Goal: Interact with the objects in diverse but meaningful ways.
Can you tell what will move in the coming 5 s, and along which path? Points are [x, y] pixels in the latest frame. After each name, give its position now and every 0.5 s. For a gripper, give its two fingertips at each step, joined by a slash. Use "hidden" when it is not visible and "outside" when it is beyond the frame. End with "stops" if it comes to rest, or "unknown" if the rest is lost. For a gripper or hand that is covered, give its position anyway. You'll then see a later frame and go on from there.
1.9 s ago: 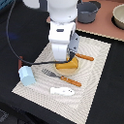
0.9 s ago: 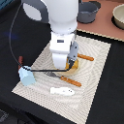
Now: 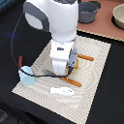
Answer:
yellow toy bread loaf: [67, 64] [67, 64] [68, 64] [69, 61] [73, 54] [76, 46] [80, 36] [79, 38] [77, 40] [76, 42] [76, 45]
gripper: [63, 69]/[67, 56] [63, 70]/[67, 57] [64, 67]/[67, 59] [67, 65]/[69, 57] [74, 58]/[72, 50] [80, 50]/[74, 43] [85, 38]/[78, 33] [84, 38]/[78, 32] [79, 43]/[75, 36] [77, 46]/[72, 36] [83, 37]/[76, 26]

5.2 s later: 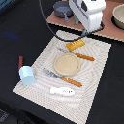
gripper: [85, 33]/[77, 23] [80, 39]/[74, 28] [71, 40]/[66, 28] [58, 47]/[55, 32] [42, 59]/[42, 42] [34, 63]/[35, 46] [28, 67]/[29, 50] [26, 74]/[26, 57] [25, 77]/[25, 60] [27, 80]/[26, 63] [27, 81]/[25, 65]

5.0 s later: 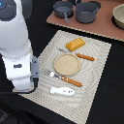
light blue milk carton: [28, 76] [28, 76] [36, 62] [44, 48] [45, 36] [44, 29] [42, 27] [41, 26] [44, 26] [48, 26] [51, 27]
gripper: [27, 81]/[25, 65] [27, 78]/[26, 68] [37, 73]/[35, 62] [47, 50]/[43, 41] [48, 37]/[42, 29] [48, 29]/[41, 22] [45, 27]/[38, 21] [44, 27]/[38, 21] [46, 26]/[42, 20] [48, 27]/[47, 20] [50, 28]/[52, 21]

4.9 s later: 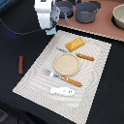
light blue milk carton: [50, 26] [55, 29] [59, 32] [60, 35] stops
gripper: [49, 27]/[51, 21] [54, 30]/[57, 23] [55, 34]/[61, 26] [54, 37]/[62, 27] [57, 26]/[65, 17] [57, 21]/[64, 13] [51, 27]/[59, 18] [41, 34]/[49, 25] [30, 42]/[39, 32] [19, 50]/[31, 40] [13, 58]/[27, 48]

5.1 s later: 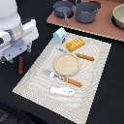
dark red toy sausage: [21, 65] [21, 65] [21, 65] [20, 66] [19, 66] [18, 64] [17, 60] [23, 56] [31, 53] [40, 50] [48, 47]
gripper: [12, 59]/[27, 50] [12, 60]/[29, 54] [11, 62]/[28, 58] [10, 64]/[26, 61] [16, 64]/[20, 63] [16, 63]/[19, 63] [14, 57]/[17, 56] [20, 54]/[24, 53] [29, 52]/[32, 51] [38, 48]/[41, 47] [46, 46]/[49, 44]

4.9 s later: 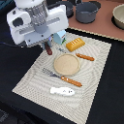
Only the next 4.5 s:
dark red toy sausage: [47, 46] [52, 50] [58, 54] [63, 58] [65, 60] [67, 62] [69, 64] stops
gripper: [44, 46]/[48, 45] [51, 47]/[54, 46] [56, 51]/[59, 50] [61, 56]/[64, 55] [66, 59]/[69, 59] [66, 60]/[78, 59] [68, 49]/[86, 48] [70, 41]/[90, 39] [67, 45]/[86, 41] [65, 51]/[81, 42]

